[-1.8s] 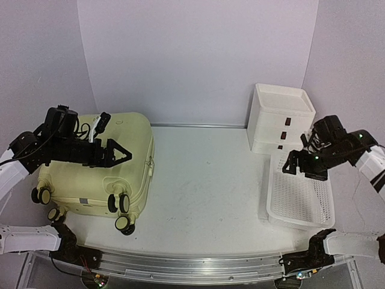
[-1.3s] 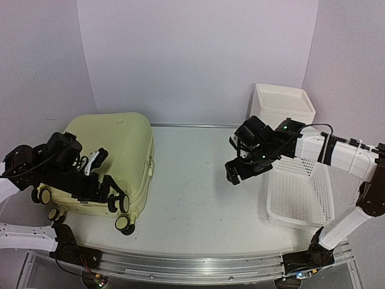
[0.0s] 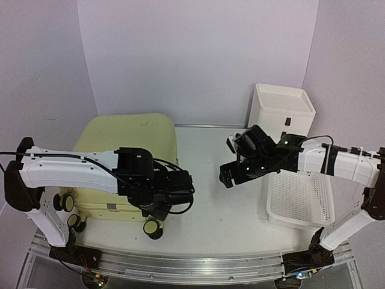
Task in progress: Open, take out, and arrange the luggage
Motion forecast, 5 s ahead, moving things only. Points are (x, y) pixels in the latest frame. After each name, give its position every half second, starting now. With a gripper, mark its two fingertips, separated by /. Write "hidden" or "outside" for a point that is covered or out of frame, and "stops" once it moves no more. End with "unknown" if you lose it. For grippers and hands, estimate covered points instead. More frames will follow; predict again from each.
pale yellow-green suitcase: (123, 170) (135, 170) (147, 170) (152, 170) (152, 170) (154, 167) (155, 167) (155, 167) (157, 166) (164, 162) (170, 153)
robot's left gripper: (149, 202)/(164, 211) (166, 201)/(188, 225) (107, 128)/(129, 122) (119, 122)/(139, 116) (129, 119)/(145, 112) (149, 111)/(164, 107) (85, 113)/(104, 110) (93, 167)/(111, 157) (103, 171)/(118, 156) (110, 159)/(127, 144) (121, 136)/(138, 125)
robot's right gripper: (221, 178)/(244, 171) (231, 177)/(255, 172) (219, 190)/(240, 183) (202, 194)/(224, 186) (185, 204)/(208, 192) (159, 203)/(183, 191) (232, 152)/(257, 145) (203, 116)/(222, 121) (190, 125)/(205, 132) (202, 131)/(217, 139) (207, 135)/(226, 143)

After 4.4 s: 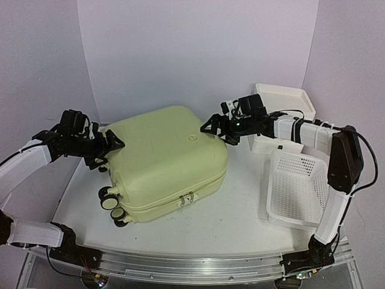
pale yellow-green suitcase: (163, 164) (170, 153) (170, 153) (170, 153) (170, 153) (170, 153) (170, 153) (171, 153) (173, 153) stops
robot's left gripper: (109, 161)/(125, 146) (121, 137)/(137, 126) (92, 132)/(109, 125) (137, 192)/(152, 194) (124, 172)/(145, 173) (92, 153)/(113, 151) (105, 165)/(120, 164) (106, 165)/(119, 165) (109, 167)/(120, 167) stops
robot's right gripper: (200, 130)/(215, 139) (206, 134)/(225, 143) (238, 162)/(262, 160) (187, 200)/(206, 192) (171, 199)/(186, 194) (174, 201)/(187, 196) (178, 200)/(186, 196) (177, 200)/(185, 196) (172, 196)/(182, 190) (181, 195)/(192, 190) (182, 192)/(193, 188)

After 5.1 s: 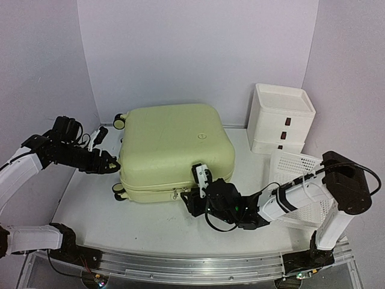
pale yellow-green suitcase: (175, 153) (175, 153) (176, 153) (176, 152) (177, 152) (178, 152) (181, 153) (185, 155) stops
robot's left gripper: (110, 168)/(120, 167) (110, 168)/(120, 168) (111, 168)/(120, 168) (111, 168)/(121, 168) (112, 168)/(121, 168) (113, 168)/(122, 168) (112, 172)/(121, 171) (114, 167)/(127, 167) (124, 171)/(136, 172) (126, 170)/(133, 170) (123, 175)/(134, 174)
robot's right gripper: (182, 193)/(192, 190) (179, 193)/(187, 191) (182, 191)/(187, 190) (183, 188)/(185, 188) (184, 187)/(185, 187) (210, 187)/(211, 187) (228, 186)/(228, 186) (220, 188)/(220, 188) stops

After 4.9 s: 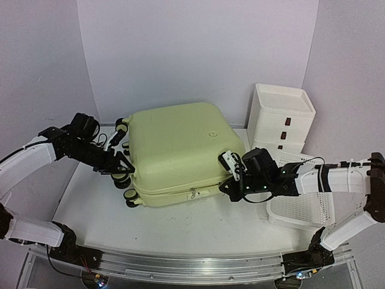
pale yellow-green suitcase: (184, 155) (184, 155) (183, 155) (182, 156) (181, 157) (175, 155) (168, 155) (164, 159) (161, 163) stops
robot's left gripper: (125, 172)/(133, 171) (122, 184)/(132, 181) (114, 181)/(127, 179) (110, 181)/(123, 180) (108, 181)/(121, 179) (104, 179)/(118, 178) (79, 157)/(102, 154) (133, 114)/(151, 112) (178, 96)/(195, 100) (188, 110)/(202, 115) (189, 112)/(200, 118)
robot's right gripper: (221, 188)/(221, 188) (221, 188)/(221, 188) (231, 190)/(232, 189) (238, 188)/(239, 188) (242, 184)/(242, 184) (238, 173)/(238, 173) (229, 175)/(229, 175) (216, 196)/(216, 196) (207, 205)/(207, 205) (211, 202)/(211, 202) (222, 193)/(222, 192)

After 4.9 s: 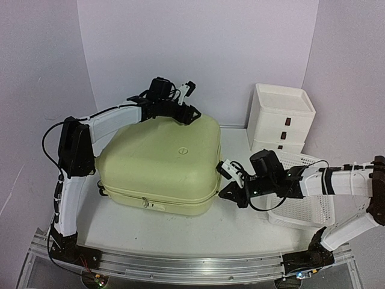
pale yellow-green suitcase: (161, 163) (164, 164) (154, 170) (152, 174) (153, 175) (156, 176) stops
robot's left gripper: (189, 112)/(200, 118) (188, 113)/(199, 120) (185, 119)/(197, 126) (192, 121)/(204, 126) (189, 122)/(200, 128) (189, 122)/(199, 129) (189, 122)/(199, 130) (190, 123)/(199, 131) (190, 123)/(199, 130) (186, 120)/(196, 126) (121, 131)/(137, 131)
robot's right gripper: (221, 194)/(221, 193) (225, 176)/(225, 176) (208, 194)/(208, 194) (202, 203)/(202, 202) (219, 192)/(219, 192) (221, 176)/(221, 176) (223, 156)/(223, 156) (218, 147)/(218, 147) (201, 140)/(201, 140) (208, 145)/(211, 138) (228, 129)/(242, 122)

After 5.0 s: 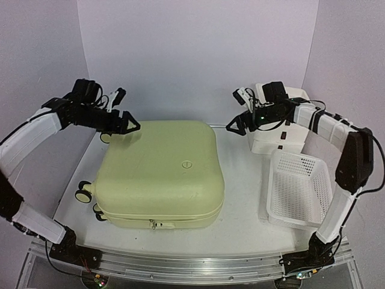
pale yellow-green suitcase: (158, 175) (158, 175) (163, 172) (172, 163) (180, 155) stops
robot's left gripper: (125, 128)/(140, 128) (102, 162)/(119, 156) (115, 153)/(128, 145) (141, 125)/(153, 118) (114, 108)/(132, 104) (117, 191)/(130, 196) (141, 189)/(154, 195) (149, 192)/(159, 196) (151, 189)/(159, 192) (153, 189)/(157, 190) (154, 188)/(157, 189)
robot's right gripper: (227, 129)/(239, 120) (222, 173)/(242, 176) (208, 181)/(229, 186) (206, 167)/(229, 174) (221, 160)/(245, 163) (234, 163)/(258, 166) (233, 167)/(257, 171) (233, 169)/(257, 174) stops

